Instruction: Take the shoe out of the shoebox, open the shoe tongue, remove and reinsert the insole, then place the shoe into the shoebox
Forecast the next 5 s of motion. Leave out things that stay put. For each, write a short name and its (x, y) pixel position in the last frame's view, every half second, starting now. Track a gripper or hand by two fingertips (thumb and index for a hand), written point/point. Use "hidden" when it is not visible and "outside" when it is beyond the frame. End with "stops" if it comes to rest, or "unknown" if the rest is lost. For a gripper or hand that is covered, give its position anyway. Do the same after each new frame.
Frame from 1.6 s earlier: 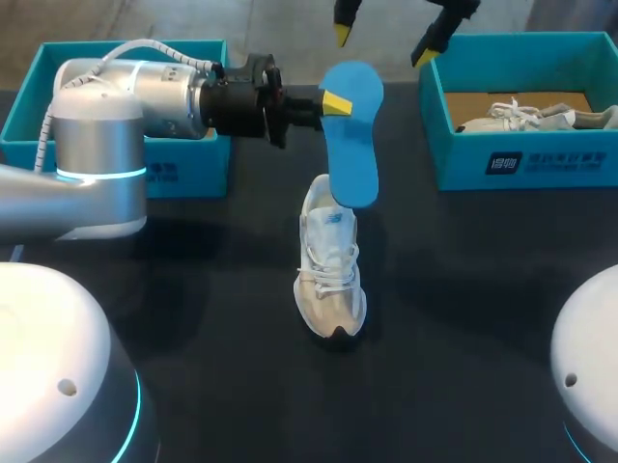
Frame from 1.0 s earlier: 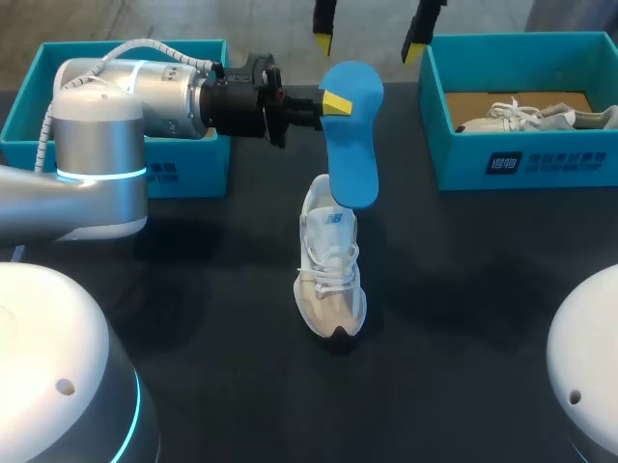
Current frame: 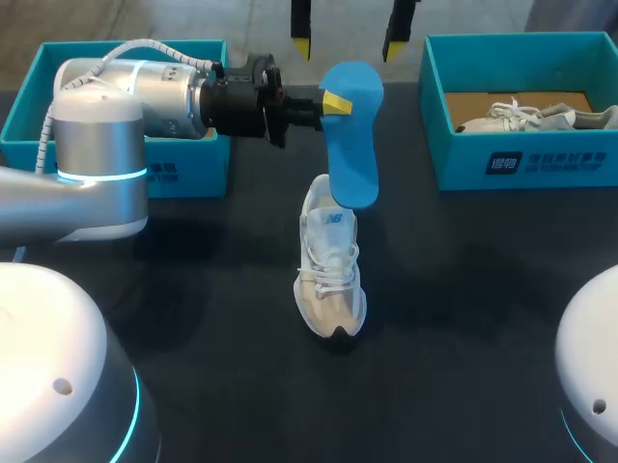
robot's right gripper: (311, 58)/(381, 60) (311, 58)/(381, 60) (310, 58)/(381, 60) (317, 48)/(387, 54) (335, 49)/(404, 62) (357, 52)/(423, 73) (377, 42)/(434, 68) (400, 52)/(445, 89) (420, 66)/(448, 109) (429, 80)/(437, 127) (430, 96)/(429, 141)

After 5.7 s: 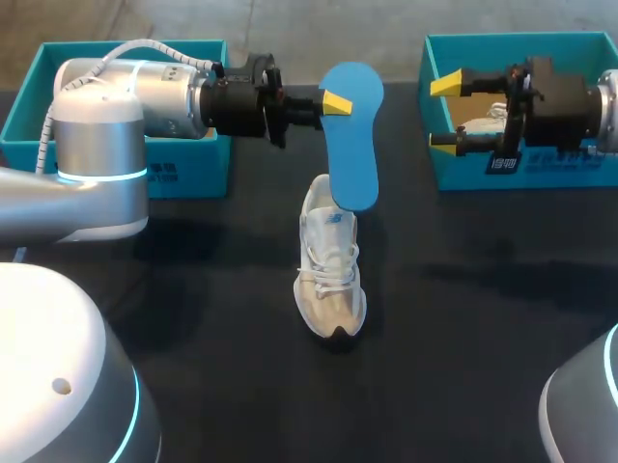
blue and black insole: (351, 134) (351, 124) (346, 110) (344, 97) (340, 84) (338, 82) (335, 82) (334, 84) (333, 87) stops
robot's left gripper: (351, 111)/(351, 108) (349, 104)/(348, 102) (345, 103)/(344, 102) (343, 101)/(343, 102) (341, 93)/(340, 96) (339, 91)/(339, 94) (336, 87)/(336, 90) (335, 94)/(334, 97) (336, 81)/(336, 84) stops

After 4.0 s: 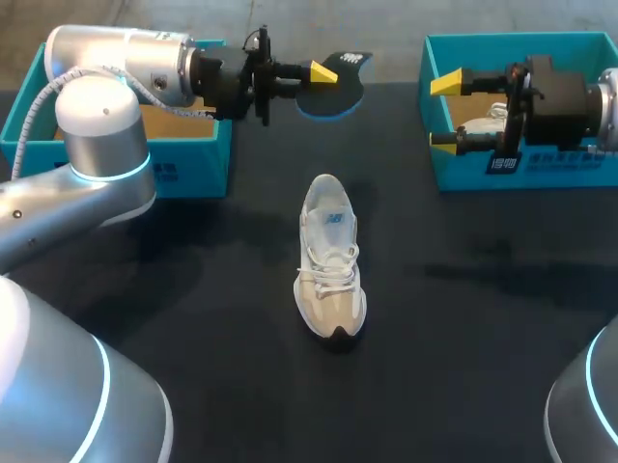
blue and black insole: (333, 87) (333, 88) (334, 90) (334, 92) (333, 92) (334, 91) (338, 90) (345, 89) (349, 88) stops
robot's left gripper: (336, 81)/(336, 84) (336, 85)/(336, 87) (336, 83)/(336, 86) (336, 84)/(336, 86) (335, 84)/(335, 86) (335, 83)/(335, 86) (340, 81)/(340, 84) (345, 79)/(345, 82) (351, 77)/(351, 80) stops
robot's right gripper: (430, 92)/(430, 137) (430, 91)/(430, 137) (430, 91)/(430, 137) (430, 92)/(430, 137) (430, 92)/(430, 137) (417, 88)/(420, 134) (387, 76)/(393, 120) (368, 89)/(371, 110) (358, 91)/(361, 110) (351, 93)/(353, 108) (349, 96)/(350, 104)

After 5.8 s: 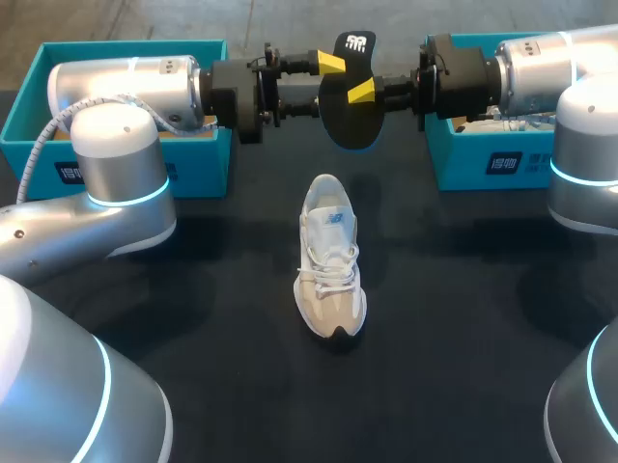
blue and black insole: (352, 95) (354, 90) (351, 69) (344, 64) (343, 60) (343, 59) (343, 59) (341, 63) (336, 67) (331, 75) (329, 94)
robot's left gripper: (344, 68)/(344, 97) (324, 58)/(322, 102) (300, 52)/(294, 96) (293, 53)/(279, 94) (293, 50)/(278, 91) (294, 51)/(279, 92) (292, 49)/(277, 89) (283, 55)/(268, 96) (279, 74)/(263, 114) (273, 85)/(255, 126) (269, 99)/(250, 140)
robot's right gripper: (348, 99)/(349, 101) (351, 95)/(352, 97) (349, 78)/(349, 78) (341, 79)/(341, 79) (340, 77)/(340, 77) (340, 77)/(340, 77) (340, 76)/(340, 77) (339, 82)/(339, 82) (335, 88)/(335, 88) (330, 100)/(330, 100) (327, 122)/(327, 121)

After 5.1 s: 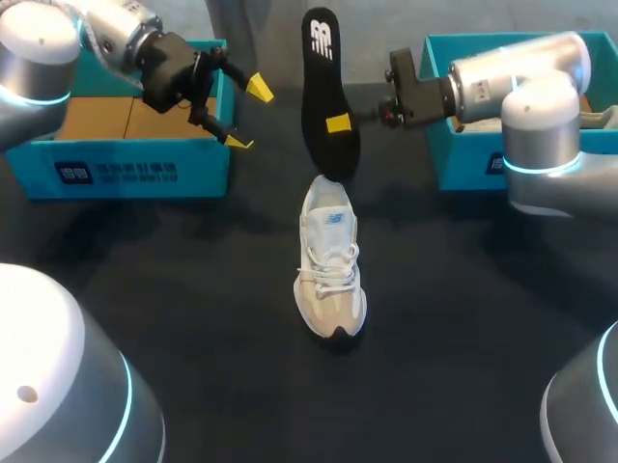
blue and black insole: (328, 98) (331, 114) (334, 128) (337, 137) (339, 134) (336, 129) (331, 132) (328, 131) (324, 132) stops
robot's left gripper: (268, 101)/(250, 142) (266, 112)/(247, 152) (266, 116)/(247, 156) stops
robot's right gripper: (328, 127)/(328, 126) (329, 143)/(329, 143) (333, 154)/(333, 153) (336, 162)/(336, 162) (337, 158)/(337, 158) (334, 153)/(334, 153) (330, 158)/(330, 158) (327, 154)/(327, 154) (321, 155)/(321, 155) stops

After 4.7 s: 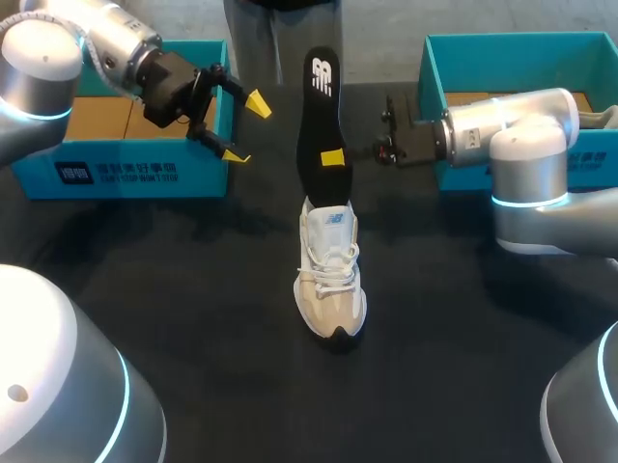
blue and black insole: (323, 135) (325, 136) (324, 143) (323, 151) (323, 156) (323, 166) (323, 175) (324, 184) (326, 182) (326, 179) (326, 191)
human hand: outside outside outside outside (311, 9)/(304, 15) (302, 9)/(296, 16) (298, 9)/(292, 15) (301, 9)/(294, 15) (301, 11)/(295, 17) (313, 12)/(306, 19) (348, 13)/(340, 19)
robot's left gripper: (266, 116)/(247, 156) (268, 119)/(249, 158) (271, 123)/(252, 162) (279, 130)/(260, 168) (287, 135)/(267, 172) (289, 133)/(269, 170) stops
robot's right gripper: (322, 159)/(322, 159) (324, 160)/(325, 160) (324, 166)/(324, 166) (321, 175)/(322, 174) (321, 181)/(321, 180) (323, 190)/(323, 189) (323, 199)/(323, 199) (325, 210)/(325, 210) (324, 207)/(326, 204) (324, 196)/(325, 194) (326, 209)/(326, 208)

